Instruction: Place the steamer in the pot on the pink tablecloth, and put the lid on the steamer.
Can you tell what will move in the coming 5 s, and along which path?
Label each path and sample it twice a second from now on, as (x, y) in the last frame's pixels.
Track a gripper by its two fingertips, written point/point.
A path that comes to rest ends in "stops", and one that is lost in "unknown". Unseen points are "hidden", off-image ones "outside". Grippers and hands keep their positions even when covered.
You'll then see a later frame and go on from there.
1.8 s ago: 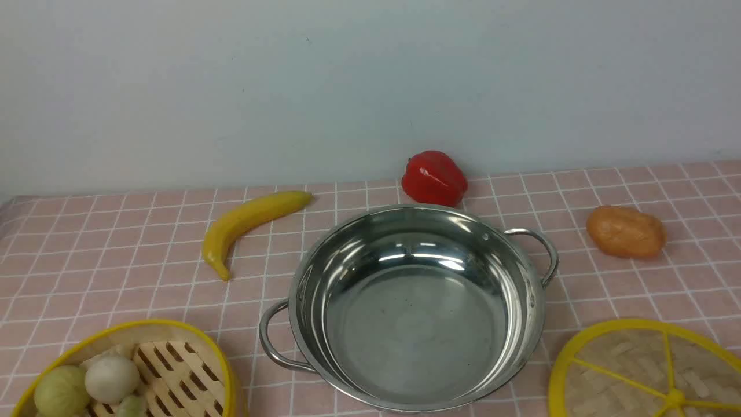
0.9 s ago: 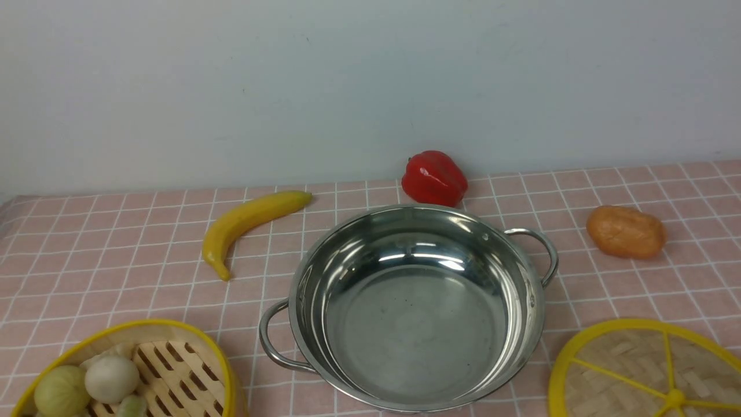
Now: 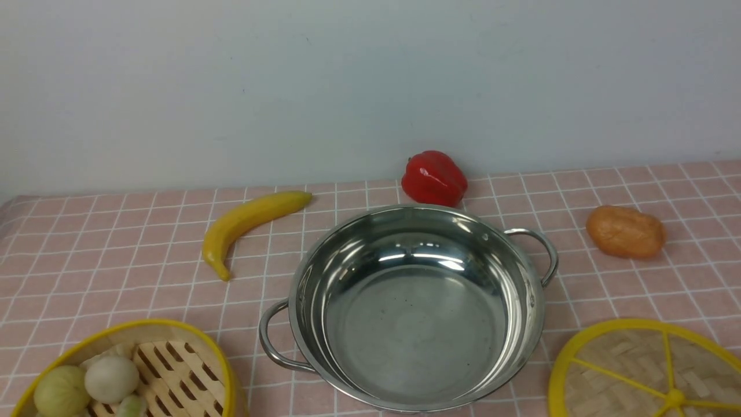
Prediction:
yellow-rimmed bamboo steamer with food: (123, 403) (123, 403) (123, 403) (123, 403) (123, 403) (122, 404) (122, 406) (103, 376) (170, 273) (300, 248) (405, 291)
robot's left gripper: outside (12, 403)/(49, 407) outside (149, 411)/(172, 414) outside outside outside outside (187, 309)/(192, 312) (388, 288)/(390, 294) (416, 367)/(417, 372)

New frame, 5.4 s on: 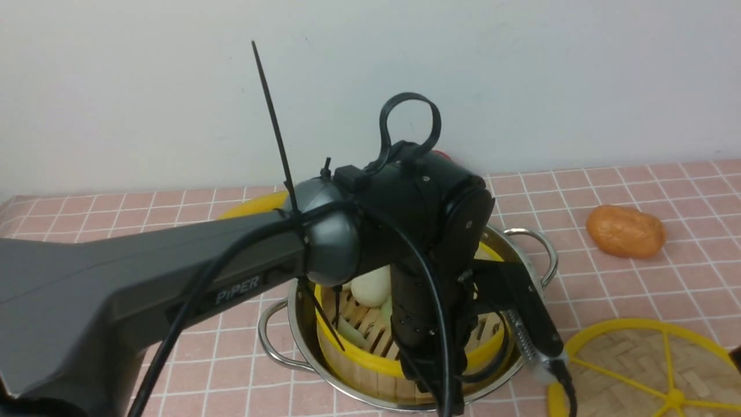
yellow-rimmed woven bamboo lid: (668, 402) (668, 402) (668, 402) (668, 402) (668, 402) (668, 402) (668, 402) (668, 402) (668, 402) (668, 402) (680, 373)
robot's left gripper: (423, 364)/(428, 382) (404, 296)/(421, 347) (218, 131)/(218, 131) (101, 95)/(101, 96) (67, 173)/(68, 173) (58, 168)/(60, 168) (63, 162)/(67, 163) (68, 165)/(71, 166) (66, 178)/(71, 179) stops
robot's right gripper: outside outside outside (650, 207)/(666, 200) (583, 227)/(596, 221) (665, 220)/(683, 214) outside outside (694, 364)/(724, 352) (671, 401)/(698, 387) (682, 406)/(695, 399)

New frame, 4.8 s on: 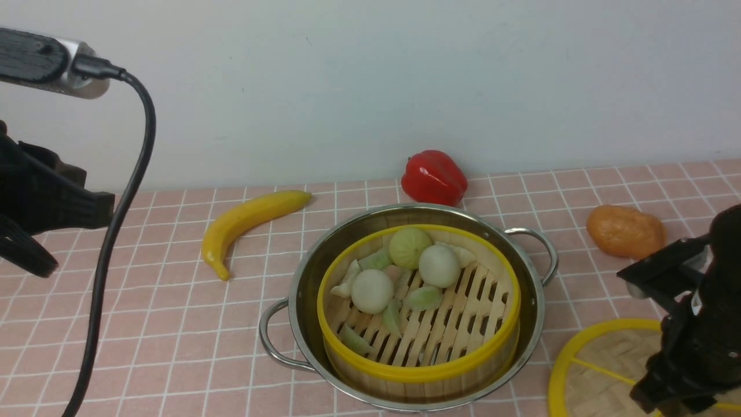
yellow-rimmed woven bamboo lid: (668, 402) (698, 330) (593, 221) (452, 256) (429, 230) (467, 257) (505, 284) (457, 277) (409, 271) (413, 265) (419, 249)
robot's right gripper: (669, 411)/(691, 399) (723, 346)/(738, 337) (602, 176)/(615, 165) (473, 243)/(479, 229) (435, 199)/(443, 185) (429, 183)/(442, 174) (524, 258)/(538, 248) (456, 231)/(464, 218) (434, 244)/(431, 228) (435, 260)/(430, 245) (424, 244)/(419, 229)

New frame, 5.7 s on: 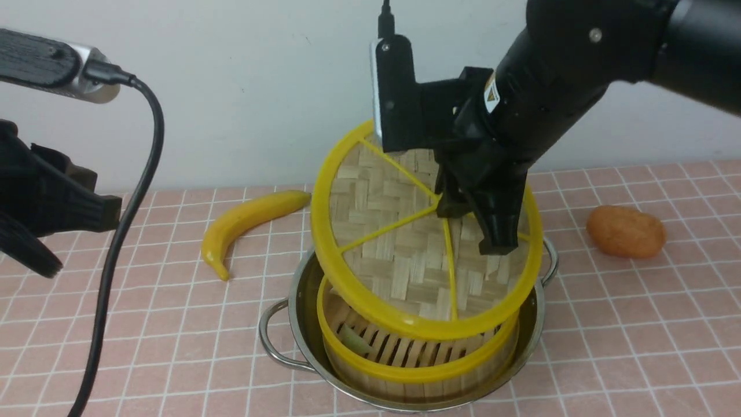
yellow-rimmed woven bamboo lid: (426, 226) (420, 246) (415, 265) (412, 281) (415, 289) (415, 288) (409, 271) (396, 242) (401, 242) (411, 258) (416, 271)
robot's right gripper: (451, 210)/(450, 193) (427, 238)/(426, 223) (437, 252)/(437, 236) (419, 254)/(418, 239) (420, 265)/(419, 250) (418, 263)/(416, 249) (410, 240)/(409, 226) (414, 230)/(413, 216) (409, 227)/(409, 213) (410, 227)/(412, 214) (420, 242)/(426, 230)

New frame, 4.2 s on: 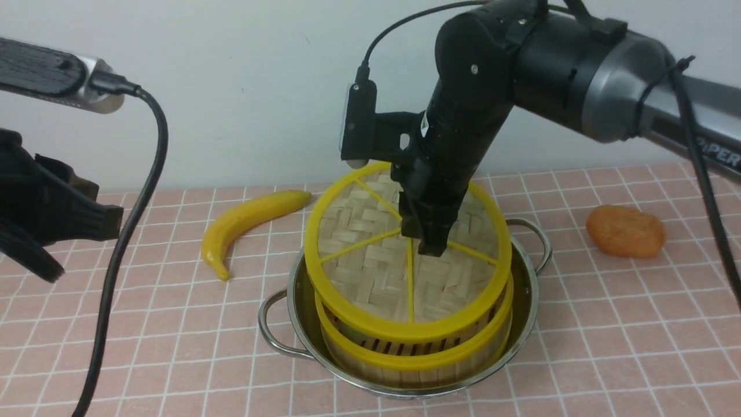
yellow-rimmed woven bamboo lid: (408, 250) (413, 263) (416, 277) (413, 281) (409, 276) (411, 281) stops
robot's right gripper: (412, 232)/(413, 219) (405, 215)/(409, 202) (420, 247)/(426, 235) (412, 250)/(417, 238) (411, 256)/(416, 244) (409, 254)/(413, 242) (399, 247)/(407, 226) (515, 11)/(515, 11) outside outside outside

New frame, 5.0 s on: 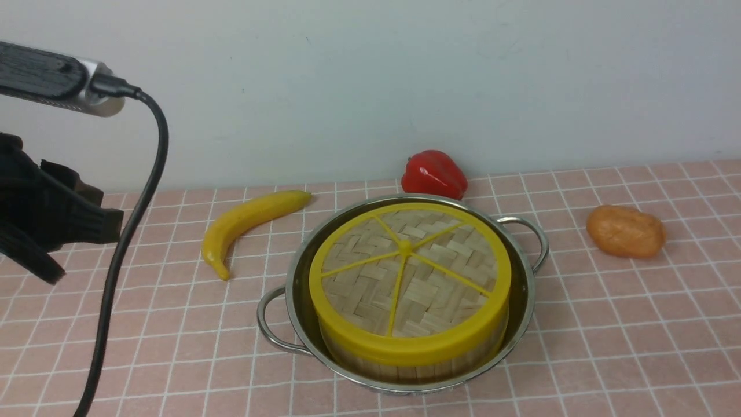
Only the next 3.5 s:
robot's left gripper: (65, 196)/(90, 202) (64, 195)/(91, 202) (61, 195)/(93, 203) (14, 171)/(53, 181) (12, 374)/(49, 376) outside stops

